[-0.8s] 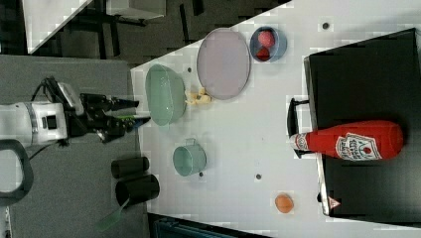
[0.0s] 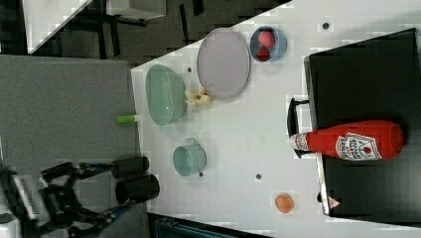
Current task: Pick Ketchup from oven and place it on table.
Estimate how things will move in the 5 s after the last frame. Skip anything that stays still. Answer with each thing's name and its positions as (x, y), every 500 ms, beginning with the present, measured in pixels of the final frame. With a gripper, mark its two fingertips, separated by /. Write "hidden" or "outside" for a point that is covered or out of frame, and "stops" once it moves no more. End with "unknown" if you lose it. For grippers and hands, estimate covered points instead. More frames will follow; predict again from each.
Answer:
red ketchup bottle: (350, 140) (350, 140) (350, 140) (352, 143) (353, 146) (351, 140) (349, 134) (254, 117) (171, 108) (173, 125) (193, 135)
black robot gripper: (114, 166)/(128, 207) (196, 143)/(211, 186) (274, 126)/(290, 174) (325, 123)/(332, 171) (360, 123)/(358, 168) (354, 118)/(354, 161) (349, 112)/(350, 155) (251, 98)/(261, 137) (166, 93)/(182, 127) (170, 116)/(184, 138) (189, 127)/(202, 145)

